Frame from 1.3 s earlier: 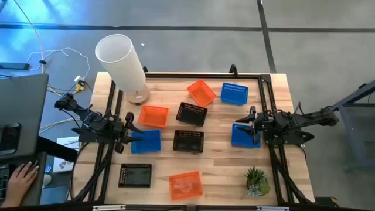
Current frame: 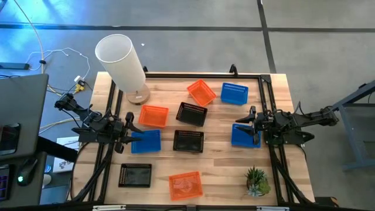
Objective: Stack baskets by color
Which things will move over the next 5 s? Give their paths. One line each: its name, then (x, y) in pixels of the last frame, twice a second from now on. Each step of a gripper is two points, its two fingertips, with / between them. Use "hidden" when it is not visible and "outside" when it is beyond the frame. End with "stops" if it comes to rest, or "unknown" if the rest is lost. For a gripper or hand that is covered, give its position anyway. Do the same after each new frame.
robot's left gripper: (144, 134)/(142, 140) (144, 134)/(142, 140) (144, 134)/(142, 140) (144, 134)/(142, 140) (144, 134)/(142, 140) (143, 133)/(142, 138) (142, 129)/(140, 134) (143, 141)/(141, 146) (134, 161)/(133, 166) (127, 163)/(127, 168) (129, 162)/(129, 167)

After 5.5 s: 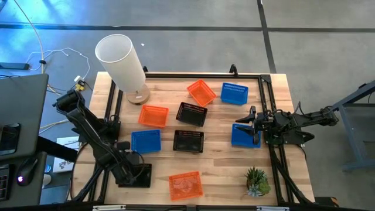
black plastic basket: (135, 175) (135, 175) (141, 176) (149, 171) (161, 158) (173, 143) (182, 130) (182, 127) (183, 131) (185, 138) (186, 139)
robot's left gripper: (130, 162)/(130, 167) (129, 163)/(129, 166) (134, 167)/(134, 167) (142, 161)/(142, 162) (154, 149)/(154, 149) (172, 131)/(172, 131) (176, 121)/(176, 121) (176, 117)/(176, 117) (177, 123)/(177, 123) (179, 129)/(179, 129) (180, 132)/(180, 132)

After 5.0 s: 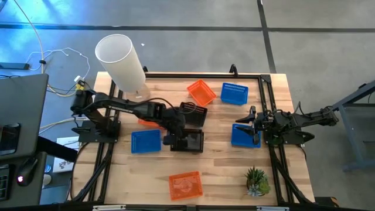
robot's left gripper: (180, 132)/(180, 132) (180, 131)/(180, 131) (180, 131)/(180, 132) (181, 130)/(180, 133) (181, 132)/(180, 136) (170, 133)/(169, 137) (165, 135)/(164, 139) stops
robot's right gripper: (236, 127)/(235, 122) (236, 127)/(235, 122) (236, 127)/(235, 122) (236, 127)/(235, 122) (236, 127)/(235, 122) (236, 125)/(236, 121) (241, 106)/(242, 103) (249, 91)/(252, 88) (243, 89)/(247, 85) (236, 98)/(239, 94) (233, 104)/(236, 100)

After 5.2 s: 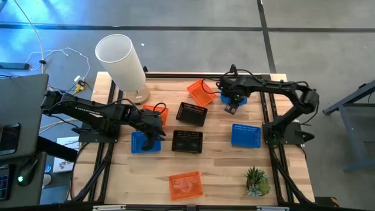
blue plastic basket: (234, 94) (234, 94) (239, 95) (241, 96) (244, 104) (247, 115) (251, 124) (249, 130) (246, 132) (245, 133) (245, 135)
robot's right gripper: (233, 104)/(235, 100) (232, 105)/(234, 102) (235, 103)/(235, 102) (238, 103)/(238, 103) (245, 113)/(245, 113) (249, 125)/(249, 125) (252, 137)/(252, 137) (249, 141)/(249, 141) (247, 142)/(247, 142) stops

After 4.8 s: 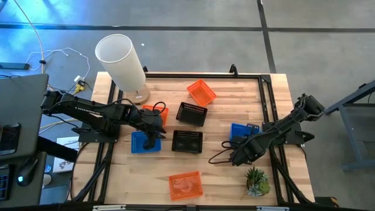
robot's left gripper: (166, 134)/(165, 138) (166, 134)/(165, 138) (166, 134)/(165, 138) (166, 134)/(165, 138) (166, 134)/(165, 138) (159, 131)/(159, 135) (158, 125)/(158, 129) (161, 121)/(161, 125) (152, 120)/(152, 124) (148, 123)/(147, 127) (146, 123)/(146, 126)
robot's right gripper: (246, 143)/(247, 141) (246, 145)/(246, 143) (246, 143)/(246, 143) (246, 145)/(246, 145) (246, 146)/(247, 141) (241, 142)/(243, 137) (230, 134)/(233, 129) (227, 128)/(231, 124) stops

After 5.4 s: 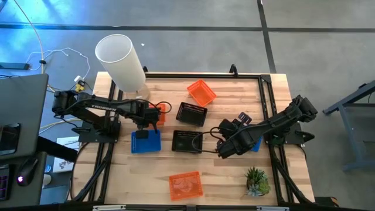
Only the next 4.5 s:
orange plastic basket: (151, 114) (154, 115) (156, 116) (158, 117) (161, 122) (163, 126) (166, 130) (169, 129) (172, 130) (174, 128)
robot's left gripper: (146, 124)/(146, 124) (148, 123)/(148, 123) (152, 122)/(152, 122) (152, 124)/(152, 124) (151, 130)/(151, 130) (154, 131)/(154, 131) (156, 138)/(156, 138) (157, 135)/(157, 135) (160, 135)/(160, 135) (162, 132)/(162, 132)
robot's right gripper: (226, 128)/(230, 123) (226, 128)/(230, 123) (225, 128)/(229, 124) (224, 128)/(228, 124) (223, 129)/(226, 125) (221, 130)/(224, 126) (218, 128)/(222, 124) (211, 117)/(215, 113) (199, 112)/(202, 107) (186, 107)/(188, 101)

